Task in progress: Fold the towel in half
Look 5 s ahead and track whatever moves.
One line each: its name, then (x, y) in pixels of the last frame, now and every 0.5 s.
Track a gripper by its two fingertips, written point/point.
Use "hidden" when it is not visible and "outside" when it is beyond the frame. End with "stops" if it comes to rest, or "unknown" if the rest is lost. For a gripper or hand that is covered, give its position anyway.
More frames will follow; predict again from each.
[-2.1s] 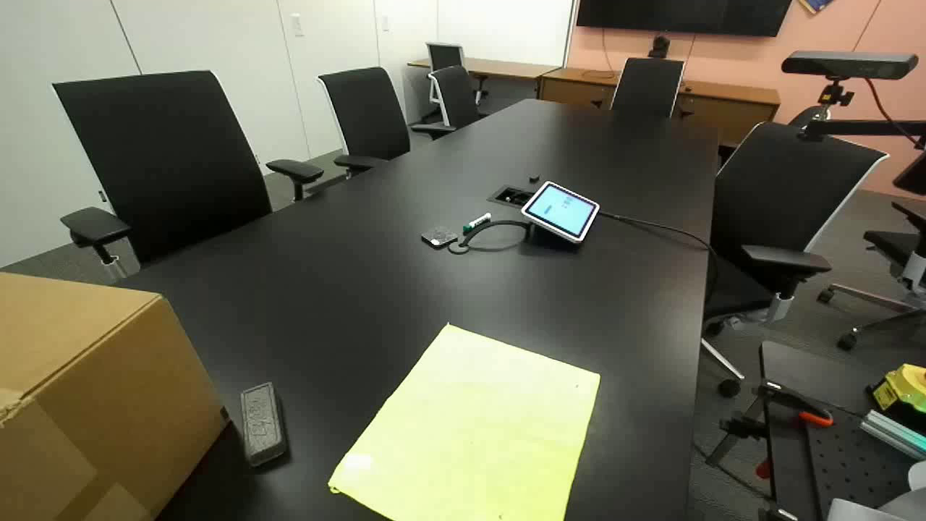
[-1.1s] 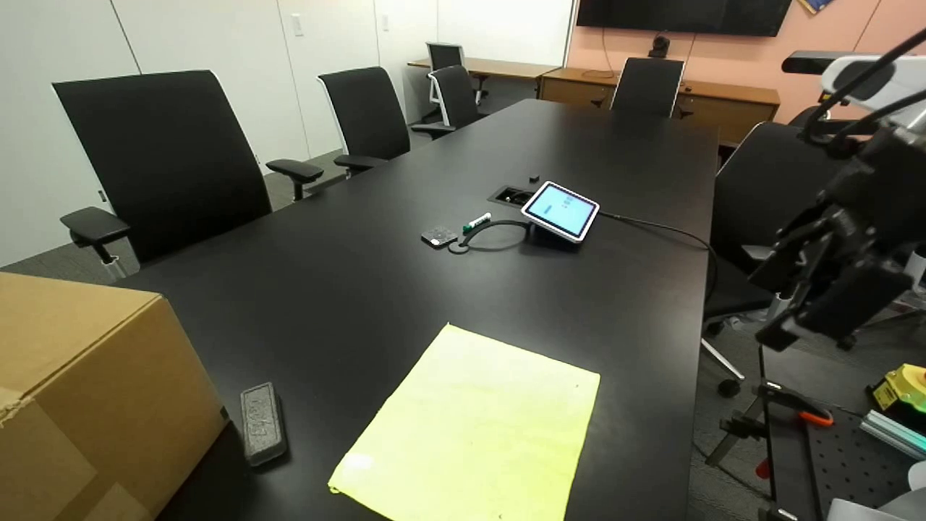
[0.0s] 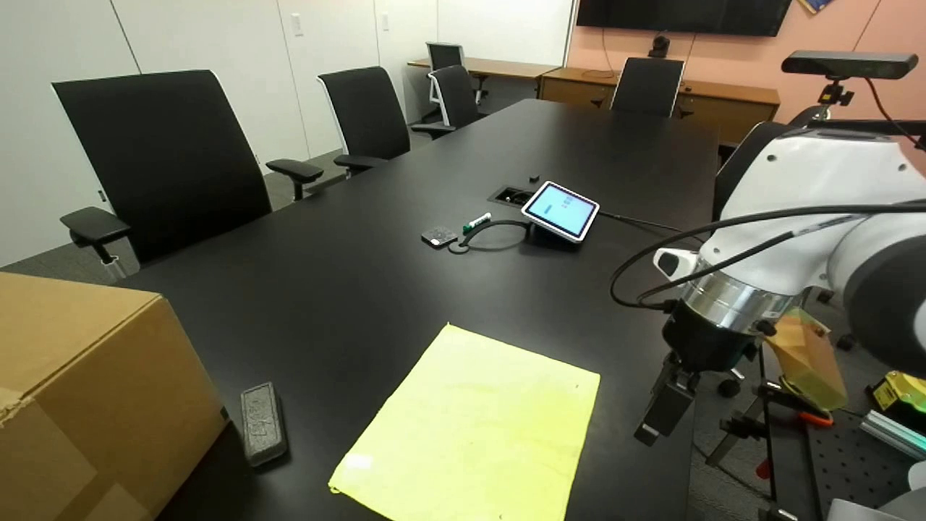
gripper: (656, 396)/(642, 437) (644, 387)/(626, 419) (624, 367)/(607, 395) (602, 370)/(586, 398) (596, 367)/(583, 396) (585, 367)/(573, 395) (579, 374)/(567, 404) (578, 385)/(571, 410) (574, 405)/(572, 412) (573, 405)/(572, 409) (564, 386)/(563, 390)

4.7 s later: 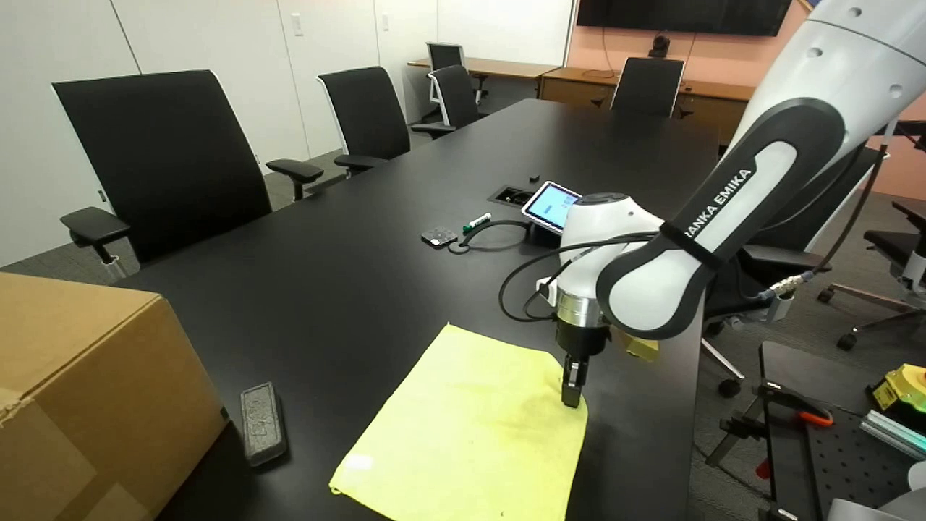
yellow towel: (473, 440) (468, 435) (462, 432) (454, 432) (446, 430) stops
gripper: (571, 401)/(571, 406) (557, 376)/(557, 380) (526, 347)/(525, 351) (502, 328)/(501, 331) (466, 324)/(464, 328) (460, 314)/(450, 328) (461, 313)/(437, 342) (468, 383)/(454, 429) (502, 444)/(508, 507) (521, 443)/(535, 504) (514, 429)/(536, 485)

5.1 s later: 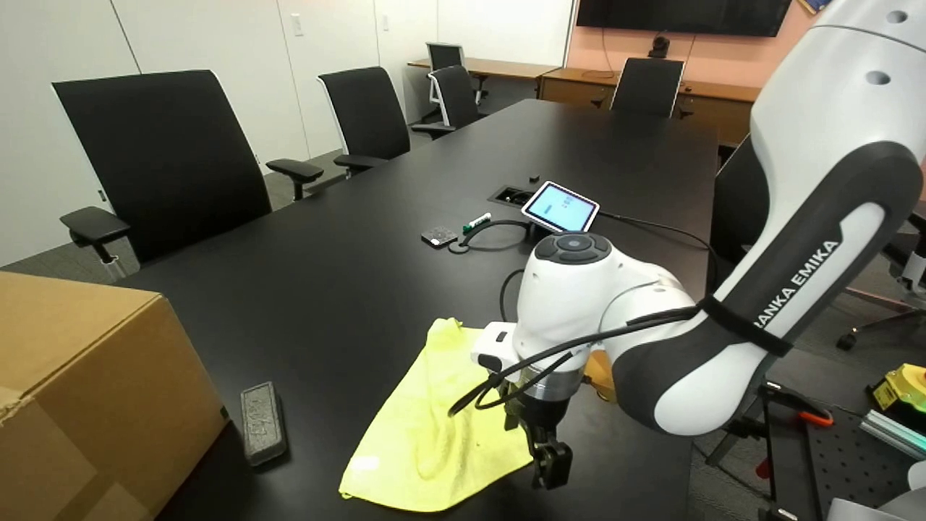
gripper: (510, 429)/(538, 482) (512, 433)/(556, 475) (512, 424)/(557, 462) (501, 426)/(546, 463) (494, 430)/(538, 466) (497, 436)/(527, 462) (512, 447)/(517, 451) (525, 436)/(530, 440) (518, 406)/(523, 409) (484, 398)/(490, 401) (432, 388)/(438, 391)

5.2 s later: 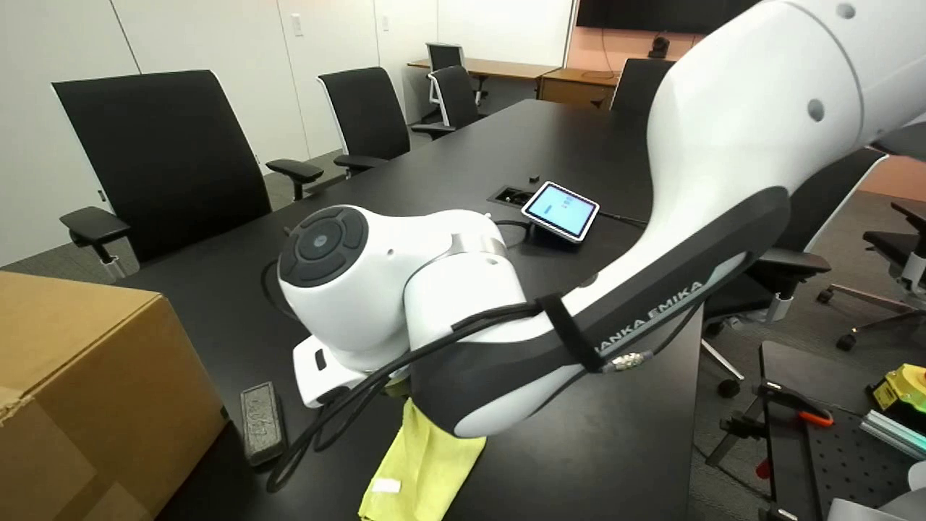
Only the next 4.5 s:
yellow towel: (427, 436) (413, 436) (399, 440) stops
gripper: (413, 393)/(419, 395) (379, 426)/(385, 427) (364, 457)/(371, 456) (340, 415)/(352, 420) (329, 386)/(365, 416) (361, 326)/(384, 377) (413, 300)/(415, 358) (476, 298)/(456, 356) (547, 310)/(520, 360) (631, 314)/(613, 361)

